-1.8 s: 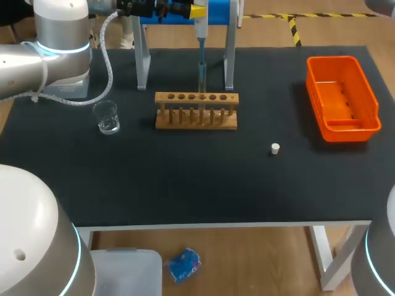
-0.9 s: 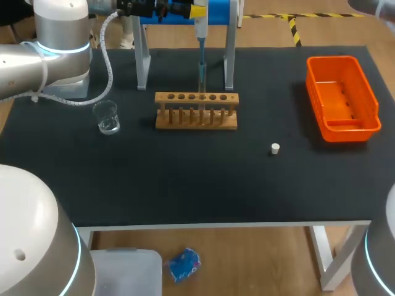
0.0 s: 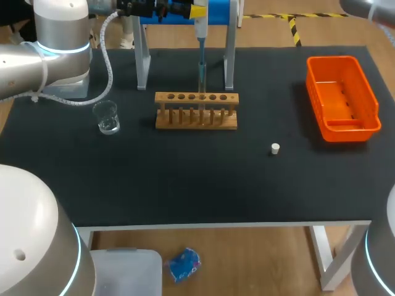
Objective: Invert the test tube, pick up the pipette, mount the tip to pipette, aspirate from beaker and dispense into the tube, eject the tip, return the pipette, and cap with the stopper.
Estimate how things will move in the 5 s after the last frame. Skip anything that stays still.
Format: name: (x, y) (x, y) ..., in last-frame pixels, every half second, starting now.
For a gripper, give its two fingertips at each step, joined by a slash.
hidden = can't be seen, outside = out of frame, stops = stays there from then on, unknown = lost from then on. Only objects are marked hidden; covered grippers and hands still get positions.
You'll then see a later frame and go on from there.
robot's right gripper: outside outside outside outside outside outside outside (246, 16)/outside (245, 62)/(245, 38) (232, 80)/(232, 57) (221, 82)/(221, 60)

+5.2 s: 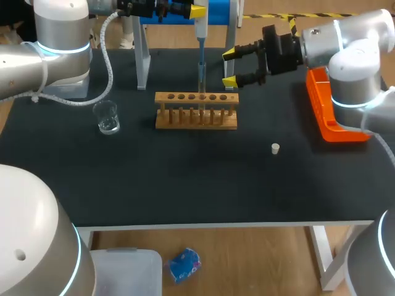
white pipette with blue tip: (201, 26) (201, 26) (202, 22) (203, 20) (204, 19) (206, 18) (206, 16) (206, 14) (206, 12) (207, 8) (199, 6)
robot's left gripper: (206, 3)/(206, 9) (206, 3)/(206, 9) outside/(206, 4) outside/(208, 1) outside outside outside outside outside outside outside

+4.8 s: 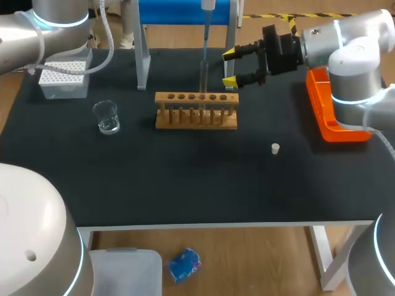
white pipette with blue tip: (208, 6) (185, 7) (167, 20) (162, 33) (175, 51) (188, 66) (196, 72) (204, 78) (207, 80) stops
robot's left gripper: outside outside (169, 2)/(169, 9) (167, 14)/(167, 21) (177, 29)/(176, 36) (204, 60)/(202, 68) (209, 64)/(207, 71) (210, 63)/(209, 70) (213, 63)/(212, 70) stops
robot's right gripper: (221, 81)/(221, 60) (221, 81)/(221, 60) (221, 81)/(221, 60) (221, 81)/(221, 60) (221, 81)/(221, 60) (221, 81)/(221, 60) (221, 81)/(221, 60) (221, 81)/(221, 60) (221, 81)/(221, 60) (250, 79)/(247, 56) (249, 112)/(241, 86)

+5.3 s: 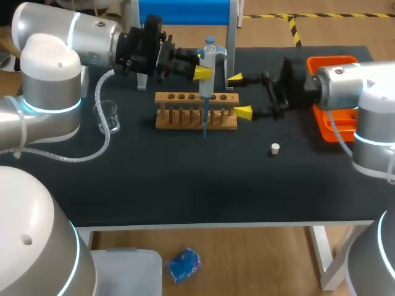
white pipette with blue tip: (207, 80) (207, 80) (207, 80) (207, 80) (207, 80) (207, 81) (218, 77) (271, 57) (335, 50) (362, 58) (379, 70)
robot's left gripper: (213, 63)/(212, 70) (213, 63)/(212, 70) (213, 63)/(212, 70) (213, 63)/(212, 70) (213, 63)/(212, 70) (213, 63)/(212, 70) (214, 55)/(211, 79) stops
robot's right gripper: (231, 110)/(224, 85) (208, 99)/(203, 75) (197, 94)/(194, 71) (194, 92)/(194, 69) (192, 86)/(193, 73) (192, 84)/(192, 77) (205, 80)/(205, 73) (258, 59)/(256, 52) (323, 55)/(320, 48) (363, 59)/(360, 51) (372, 66)/(369, 58)

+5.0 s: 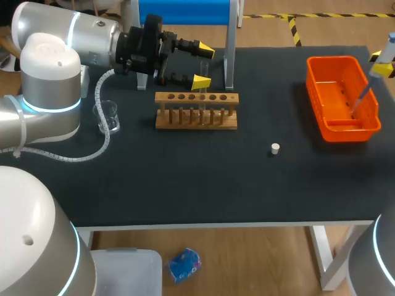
robot's left gripper: (214, 54)/(211, 79) (214, 54)/(211, 79) (214, 54)/(211, 79) (246, 33)/(246, 55) (285, 24)/(287, 43) (288, 24)/(289, 43) (288, 24)/(289, 43) (288, 24)/(289, 43) (312, 5)/(318, 21) outside/(365, 13) outside/(378, 13)

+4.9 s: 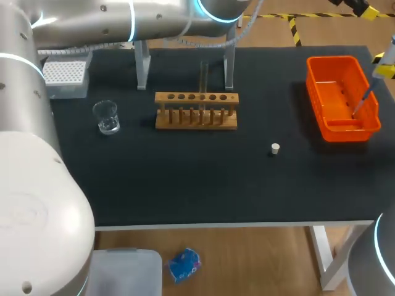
robot's left gripper: outside/(379, 13) (373, 4)/(381, 17) (388, 14)/(390, 16) (390, 16)/(390, 16) outside outside outside outside outside stops

